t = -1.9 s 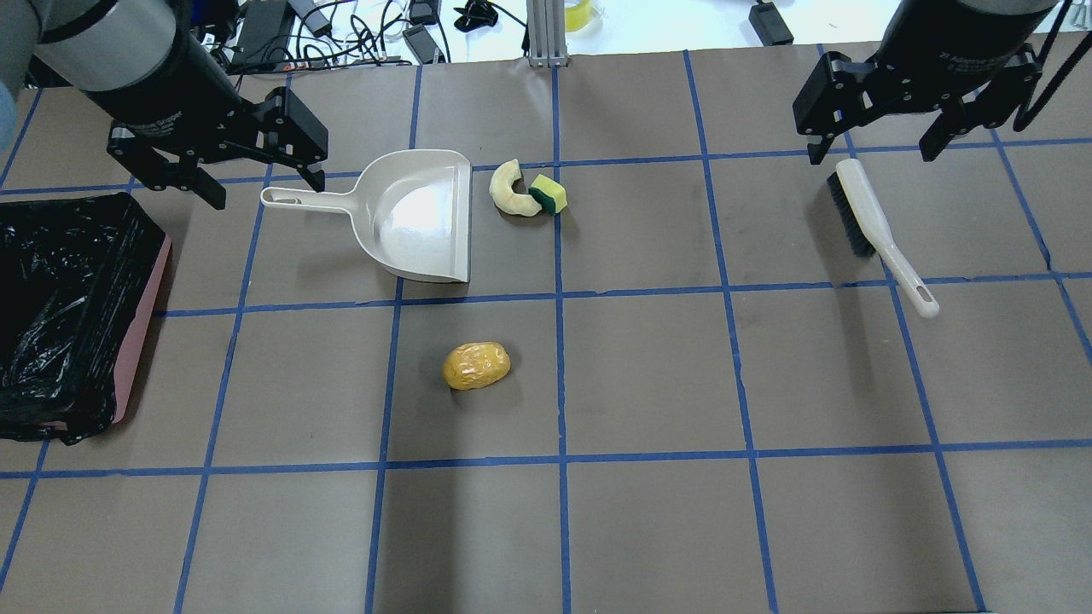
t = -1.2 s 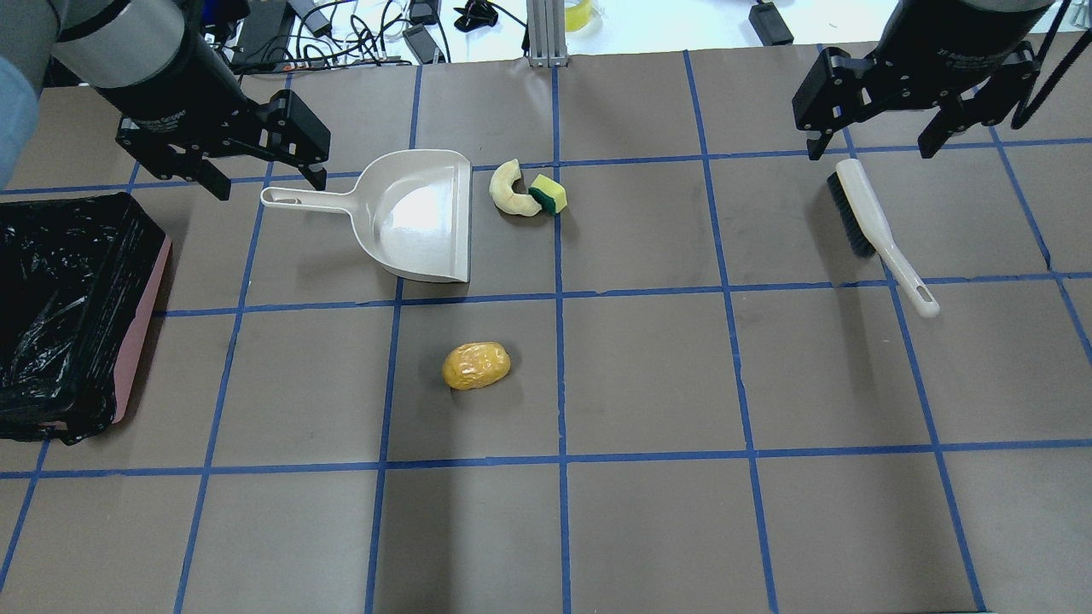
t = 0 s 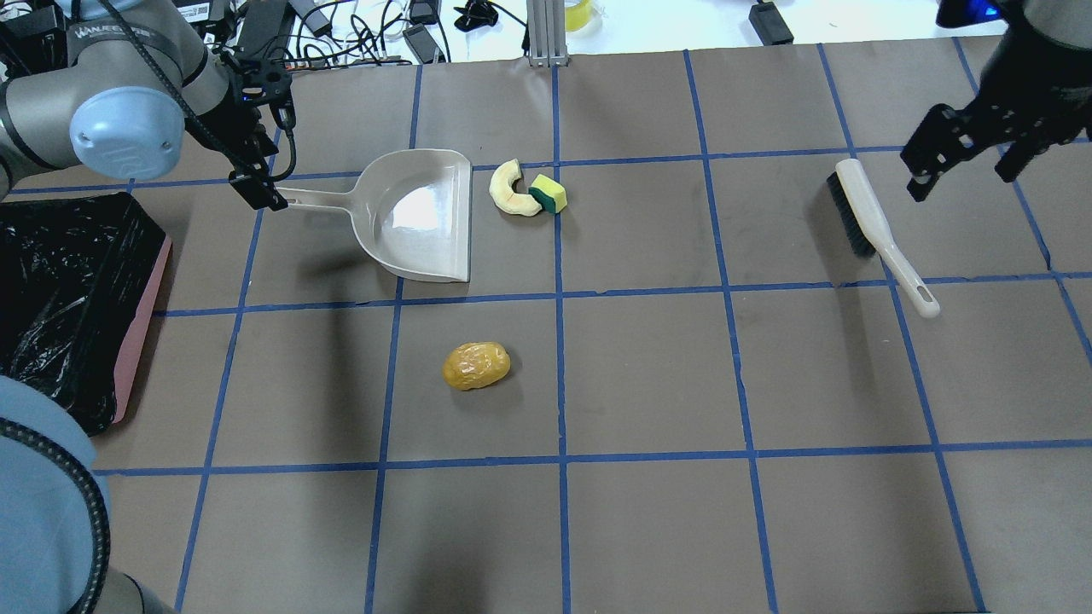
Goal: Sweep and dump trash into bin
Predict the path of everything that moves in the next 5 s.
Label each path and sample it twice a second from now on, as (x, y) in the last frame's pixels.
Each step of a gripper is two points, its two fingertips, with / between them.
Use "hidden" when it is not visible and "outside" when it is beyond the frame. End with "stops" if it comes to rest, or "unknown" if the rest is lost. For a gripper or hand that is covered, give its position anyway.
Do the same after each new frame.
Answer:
white hand brush with black bristles: (875, 229) (875, 229) (875, 229) (875, 229) (875, 229) (876, 228) (876, 227) (879, 223) (852, 202) (760, 204) (663, 219)
robot's left gripper: (274, 160)/(283, 209) (294, 171)/(295, 218) (304, 183)/(303, 229) (304, 193)/(305, 226) (306, 204)/(307, 221) stops
robot's right gripper: (914, 194)/(997, 177) (968, 226)/(1045, 208) (961, 264)/(1032, 251) (908, 283)/(972, 274) (901, 300)/(948, 291) (901, 305)/(939, 299) (908, 300)/(928, 297) (911, 294)/(930, 291) (885, 271)/(904, 267) (781, 277)/(802, 273) (654, 297)/(674, 293)

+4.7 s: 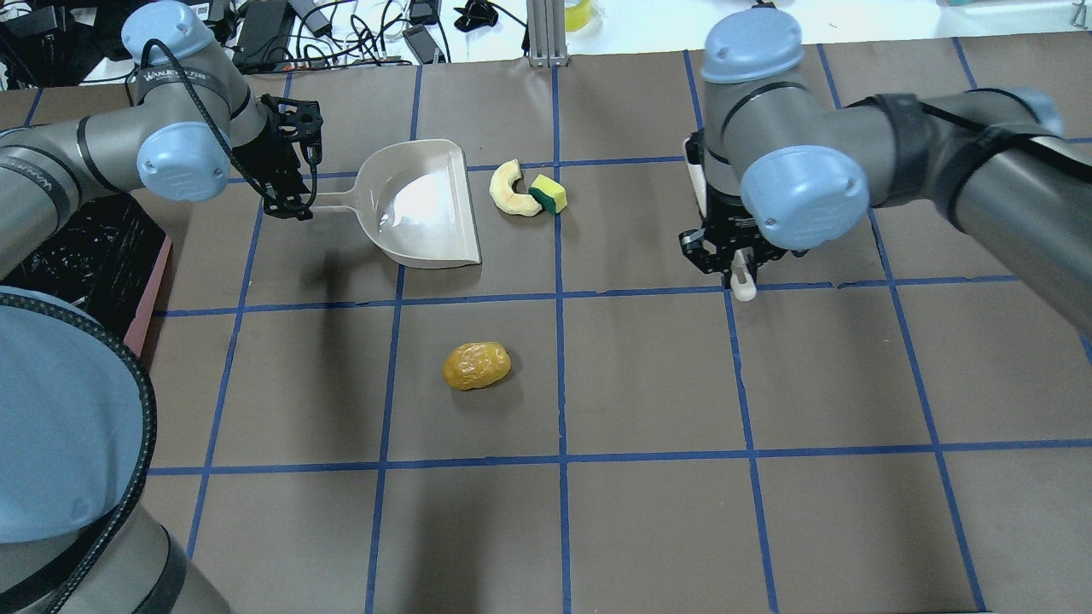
white hand brush with black bristles: (715, 211) (625, 225) (555, 230) (524, 219) (494, 208) (471, 200) (465, 200) (460, 201) (447, 208) (435, 217) (471, 210)
yellow and green sponge: (548, 194) hidden hidden hidden hidden (391, 193) (393, 193) (395, 193) (391, 193) (384, 195) (385, 202)
pale curved peel piece: (510, 191) (510, 191) (502, 190) (478, 188) (454, 186) (437, 184) hidden hidden hidden hidden (429, 224)
robot's right gripper: (720, 285)/(741, 281) (618, 303)/(637, 300) (533, 305)/(552, 305) (409, 316)/(428, 319) (400, 308)/(421, 311) (498, 251)/(518, 249) (514, 228)/(531, 223) (495, 242)/(512, 238) (448, 274)/(466, 273) (429, 286)/(449, 287) (472, 289)/(493, 289)

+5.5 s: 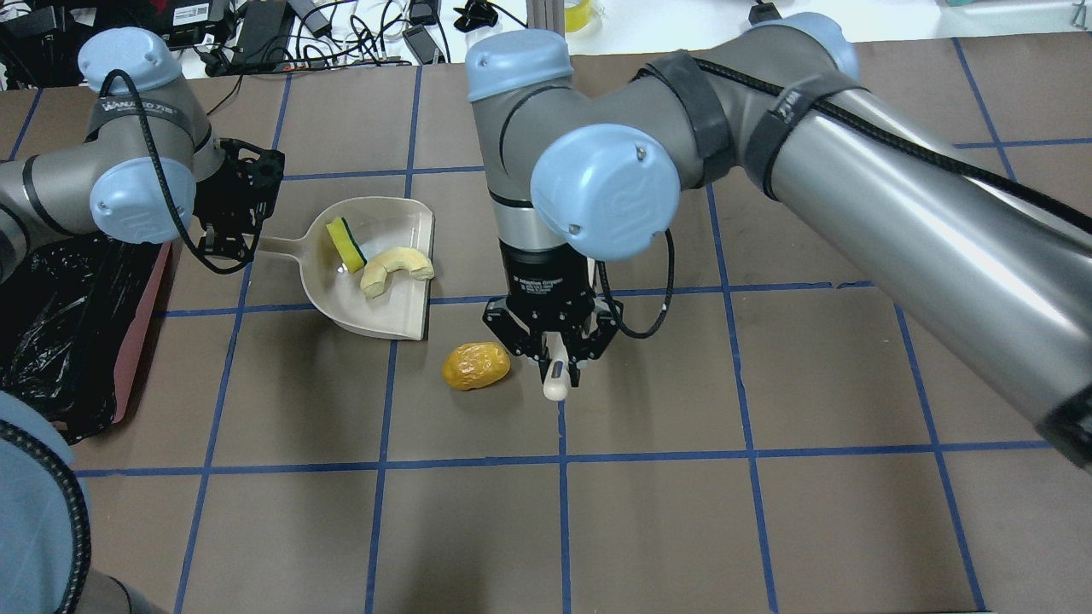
beige dustpan: (355, 264) (336, 316) (336, 341) (338, 351) (337, 348) (327, 320) (308, 298) (231, 268) (66, 264) (9, 277) (2, 290)
white hand brush with black bristles: (546, 300) (539, 400) (462, 406) (398, 379) (366, 358) (413, 328) (551, 253) (658, 212) (824, 192) (876, 199) (882, 212)
yellow and green sponge: (346, 244) (330, 294) (331, 319) hidden hidden (312, 317) (286, 297) (214, 270) hidden hidden hidden
pale curved peel piece: (394, 268) (380, 318) (375, 346) hidden hidden (334, 348) (316, 326) (247, 297) (86, 288) (24, 290) hidden
orange-yellow potato-like lump: (476, 365) (476, 365) hidden hidden hidden (346, 286) (324, 259) (253, 230) (79, 224) (12, 229) hidden
robot's left gripper: (256, 245)/(251, 263) (235, 299)/(230, 319) (236, 329)/(231, 350) (237, 335)/(232, 357) (235, 329)/(230, 351) (222, 310)/(219, 331) (195, 295)/(192, 316) (64, 271)/(63, 293) outside outside outside
robot's right gripper: (549, 380)/(573, 382) (539, 500)/(562, 508) (459, 507)/(479, 515) (368, 447)/(388, 452) (348, 434)/(369, 436) (416, 404)/(438, 403) (569, 327)/(591, 324) (713, 282)/(736, 280) (859, 253)/(880, 252) (905, 272)/(924, 270) (904, 281)/(928, 280)

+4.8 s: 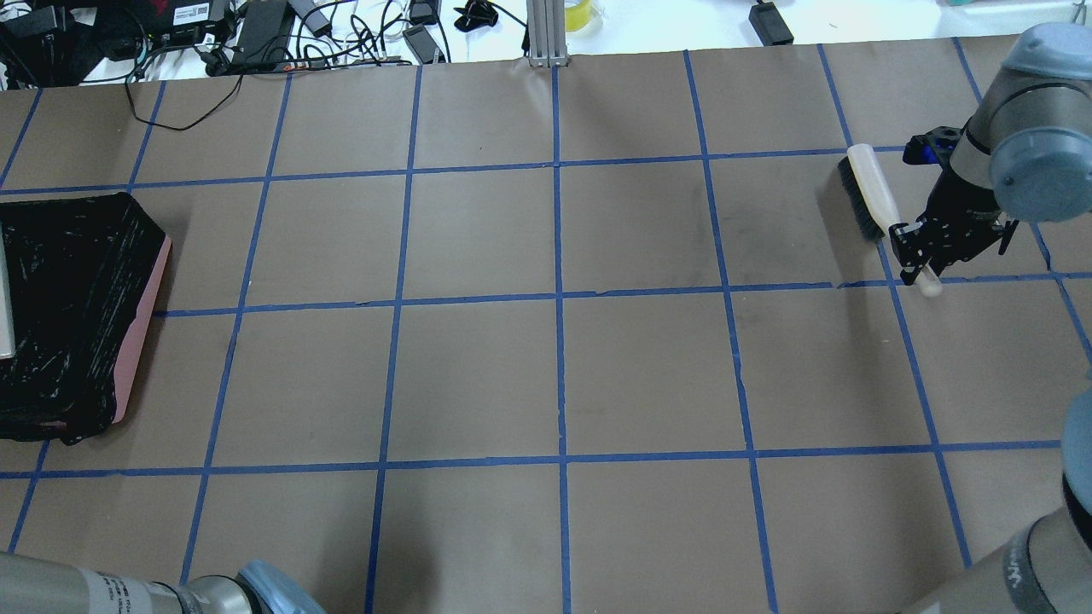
beige dustpan: (2, 290) hidden hidden (7, 272) (41, 228) (126, 199) (253, 197) (373, 195) (389, 208) (393, 217) (392, 220)
robot's left gripper: outside outside outside outside outside (6, 174)/(1, 197) (192, 181)/(190, 200) (277, 200)/(277, 217) (300, 209)/(299, 226) (298, 215)/(296, 232) (279, 183)/(285, 223)
robot's right gripper: (906, 280)/(926, 279) (895, 280)/(939, 277) (921, 249)/(993, 241) (926, 207)/(1012, 194) (789, 189)/(885, 173) (739, 202)/(838, 189) (738, 209)/(837, 196) (740, 211)/(839, 197) (743, 217)/(842, 203) stops

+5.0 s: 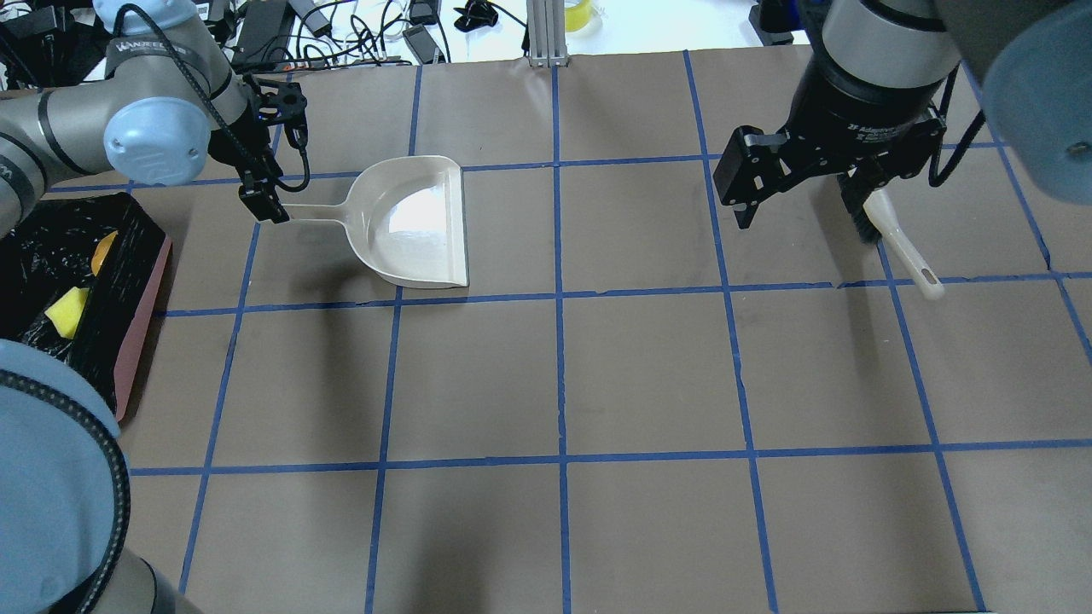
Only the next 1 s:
robot's left gripper: (279, 183)/(285, 224) (251, 174)/(281, 211) (227, 188)/(291, 212)

